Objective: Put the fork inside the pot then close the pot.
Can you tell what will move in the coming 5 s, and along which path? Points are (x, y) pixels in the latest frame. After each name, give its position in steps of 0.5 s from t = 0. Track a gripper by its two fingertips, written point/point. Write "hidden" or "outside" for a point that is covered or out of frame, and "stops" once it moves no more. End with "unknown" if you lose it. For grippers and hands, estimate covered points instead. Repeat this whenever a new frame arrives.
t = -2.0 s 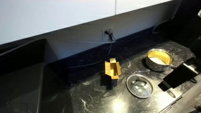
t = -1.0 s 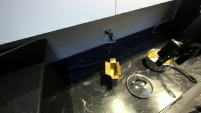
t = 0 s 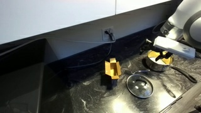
silver fork: (140, 72) (140, 72) (140, 72) (140, 72) (140, 72) (140, 72) (139, 71) (137, 69) (142, 66) (152, 64) (164, 57)
glass lid with black handle: (140, 86) (140, 86) (140, 86) (140, 86) (140, 86) (140, 86) (140, 86) (141, 88) (143, 89) stops
gripper: (155, 60)/(141, 54) (156, 64)/(142, 58) (149, 70)/(138, 63) (146, 73)/(136, 66) (147, 73)/(136, 66) (148, 74)/(138, 68) (143, 71)/(139, 68) (140, 70)/(139, 69) (140, 65)/(139, 64) (154, 62)/(153, 61) (170, 51)/(168, 50)

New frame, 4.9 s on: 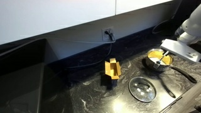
silver fork: (161, 59) (171, 53) (167, 51) (164, 55) (160, 58) (158, 60) (159, 58) (160, 56) stops
gripper: (166, 54)/(164, 53) (177, 46)/(175, 45) (174, 45)/(173, 44) (166, 49)/(165, 49) (163, 54)/(159, 52) (166, 55)/(155, 51) (170, 56)/(158, 50) (171, 57)/(160, 51) (171, 56)/(161, 52) (168, 55)/(161, 52) (167, 55)/(161, 52)

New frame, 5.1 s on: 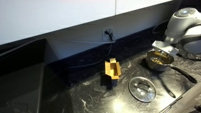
silver fork: (160, 56) (161, 57) (157, 56) (156, 57) (155, 58) (157, 60) (161, 61) (160, 61) (156, 60) (154, 59) (156, 60)
gripper: (167, 55)/(161, 52) (164, 54)/(162, 53) (162, 50)/(160, 49) (159, 49)/(157, 48) (159, 50)/(156, 49) (162, 50)/(159, 49) (169, 47)/(167, 47) (168, 42)/(165, 42) (162, 45)/(160, 44) (158, 47)/(156, 46) (159, 52)/(157, 51)

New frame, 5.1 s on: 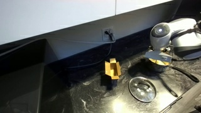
silver fork: (156, 60) (155, 58) (154, 56) (159, 53) (166, 52) (175, 52) (184, 52) (186, 59) (179, 61) (186, 64) (188, 65)
gripper: (160, 52)/(157, 52) (162, 46)/(160, 45) (160, 39)/(157, 39) (167, 32)/(165, 31) (176, 36)/(173, 35) (193, 37)/(190, 36) outside outside (197, 54)/(195, 53) (196, 56)/(189, 50) (194, 49)/(182, 41)

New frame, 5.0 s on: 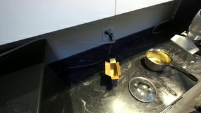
gripper: (194, 49)/(182, 41) (186, 45)/(171, 39) (170, 51)/(155, 48) (157, 61)/(143, 61) (152, 72)/(141, 78) (153, 72)/(144, 80) (149, 75)/(146, 86) (146, 77)/(145, 89) (144, 80)/(143, 90) (143, 83)/(143, 87) (143, 83)/(143, 84)

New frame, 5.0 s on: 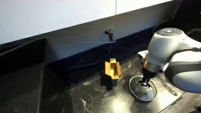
glass lid with black handle: (143, 88) (153, 76) (166, 60) (167, 58) (165, 58) (162, 55) (160, 54) (159, 55) (159, 56) stops
gripper: (143, 83)/(143, 84) (153, 70)/(152, 72) (167, 55)/(166, 56) (168, 53)/(167, 54) (167, 53)/(166, 53) (164, 49)/(162, 49) (162, 49)/(160, 49) (160, 50)/(158, 50) (160, 51)/(159, 51) (162, 52)/(160, 52) (165, 51)/(157, 51)

